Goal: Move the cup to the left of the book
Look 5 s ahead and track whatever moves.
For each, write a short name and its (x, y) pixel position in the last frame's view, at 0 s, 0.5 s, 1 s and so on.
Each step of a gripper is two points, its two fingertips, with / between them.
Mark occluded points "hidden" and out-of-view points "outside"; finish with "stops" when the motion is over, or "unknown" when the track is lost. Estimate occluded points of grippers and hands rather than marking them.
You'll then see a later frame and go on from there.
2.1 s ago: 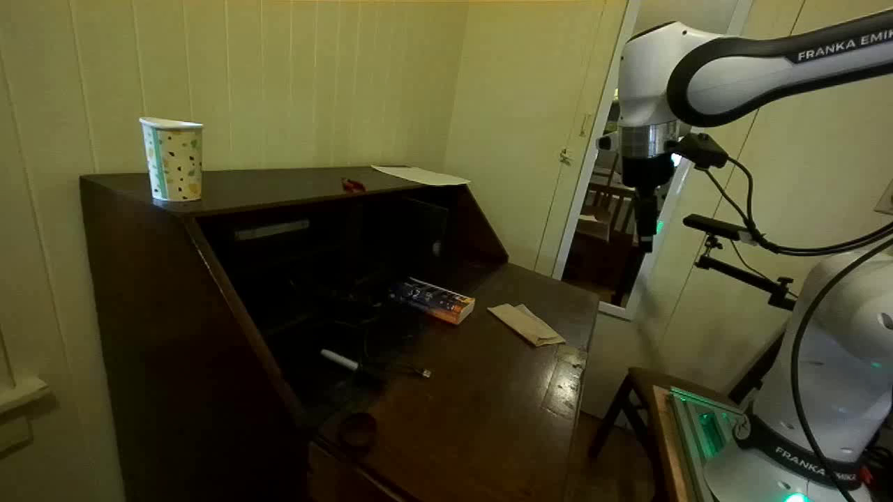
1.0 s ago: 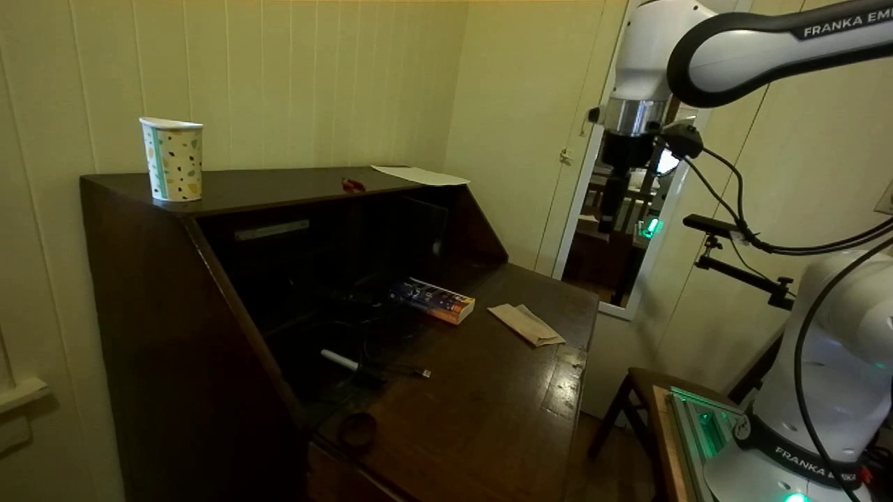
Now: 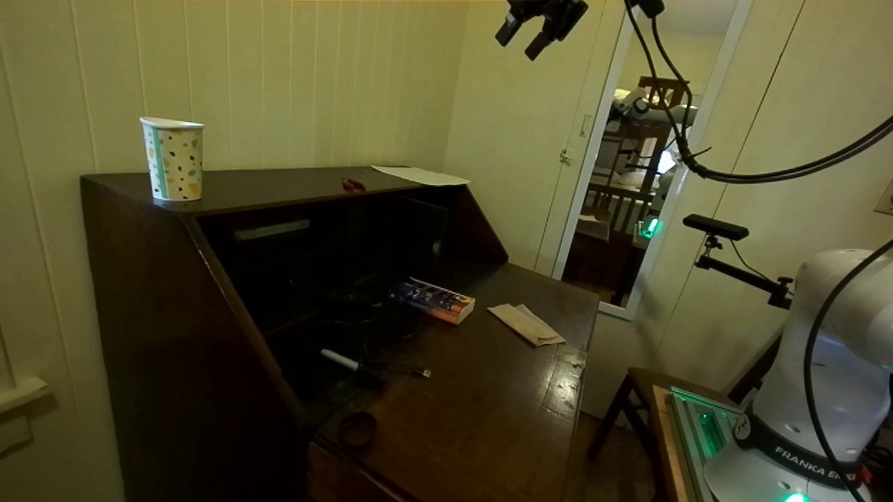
gripper: (528, 55)/(500, 42) (522, 54)/(494, 40) (488, 35)/(450, 11) (396, 11)/outside (373, 9)/outside (335, 76)/(280, 43) (316, 125)/(258, 105) (285, 122)/(225, 94) (271, 124)/(212, 94) (261, 133)/(203, 102) (249, 157)/(190, 129)

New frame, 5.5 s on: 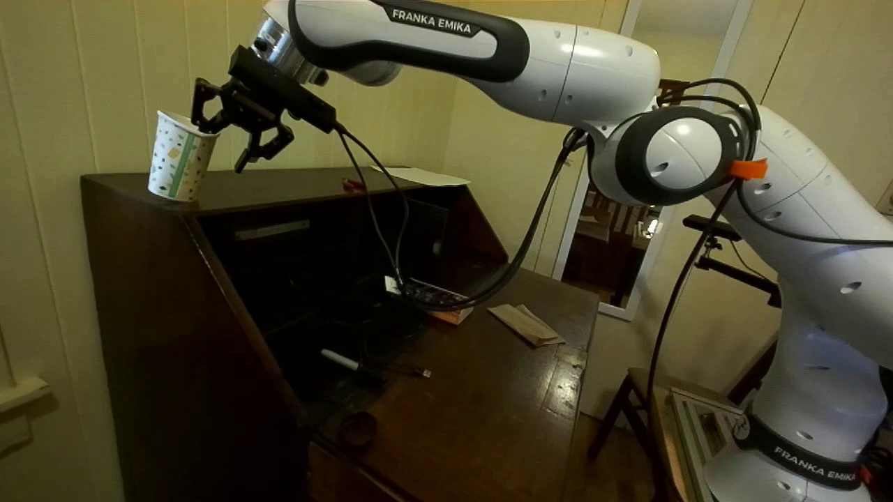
patterned paper cup: (181, 158) (190, 157) (200, 158) (226, 170) (252, 183) (278, 198) (307, 227) (336, 255) (362, 280) (382, 295) (414, 311)
gripper: (240, 168)/(205, 153) (228, 161)/(225, 160) (231, 160)/(230, 160) (244, 161)/(242, 161) (290, 169)/(288, 169) (304, 195)/(302, 195) (272, 215)/(270, 214) (335, 244)/(334, 243) (384, 275)/(383, 275) (398, 291)/(397, 291) (429, 304)/(429, 303)

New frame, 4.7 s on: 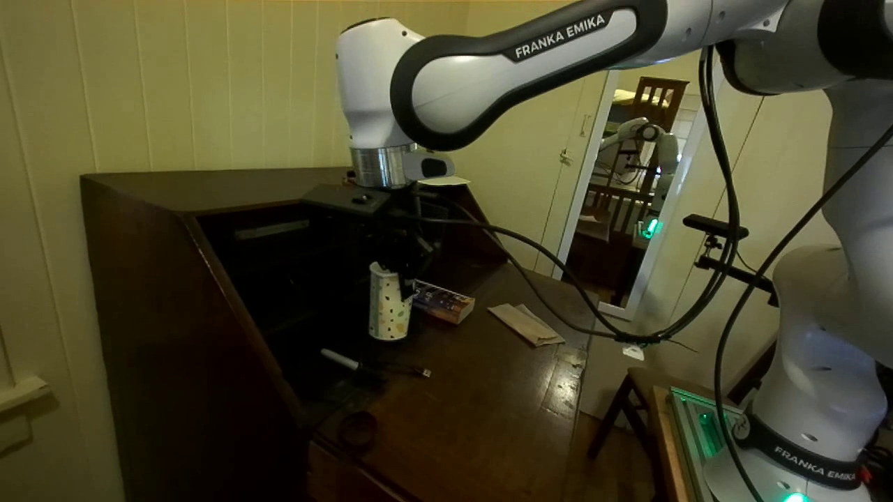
patterned paper cup: (391, 303) (438, 316) (472, 310) (471, 302) (465, 298) (450, 306) (440, 313) stops
gripper: (407, 293)/(406, 293) (454, 310)/(453, 309) (487, 306)/(486, 306) (495, 294)/(494, 293) (478, 296)/(477, 295) (455, 303)/(454, 302) (453, 313)/(449, 310) (461, 314)/(439, 300) (479, 301)/(445, 281) (486, 281)/(448, 264) (485, 276)/(450, 262)

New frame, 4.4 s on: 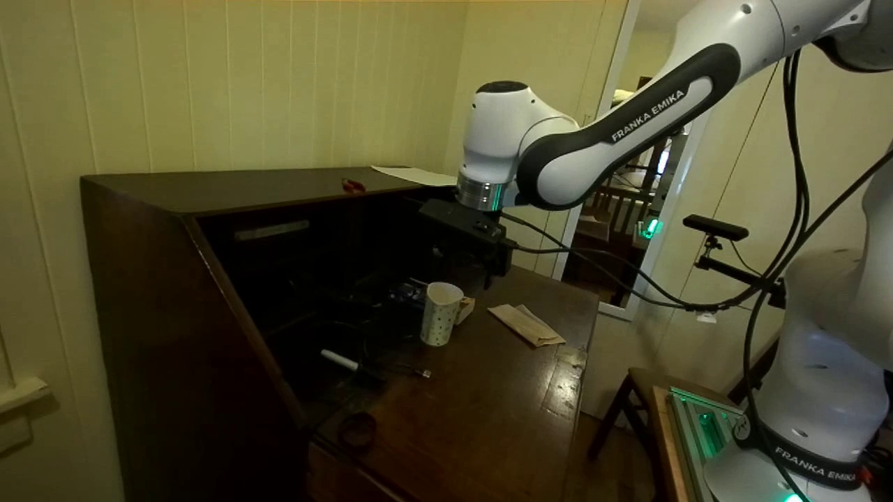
gripper: (484, 284)/(447, 266) (487, 275)/(448, 260) (480, 277)/(453, 266) (466, 264)/(458, 261) (446, 269)/(445, 269) (436, 289)/(436, 289) (429, 296)/(429, 296) (443, 294)/(442, 294) (439, 291)/(438, 291) (435, 294)/(435, 294) (437, 301)/(437, 301)

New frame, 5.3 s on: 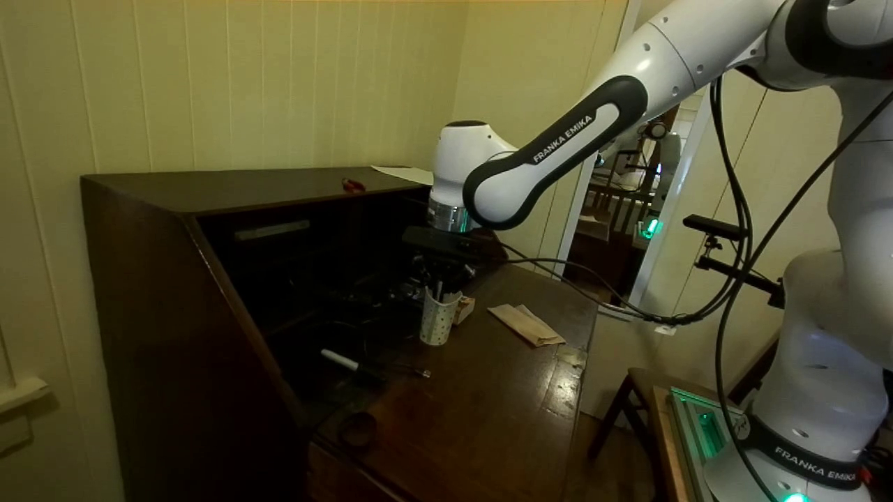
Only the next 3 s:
gripper: (440, 303)/(435, 302) (451, 304)/(425, 297) (458, 301)/(419, 291) (453, 303)/(423, 295) (442, 302)/(433, 300) (440, 285)/(440, 285) (452, 260)/(450, 260)

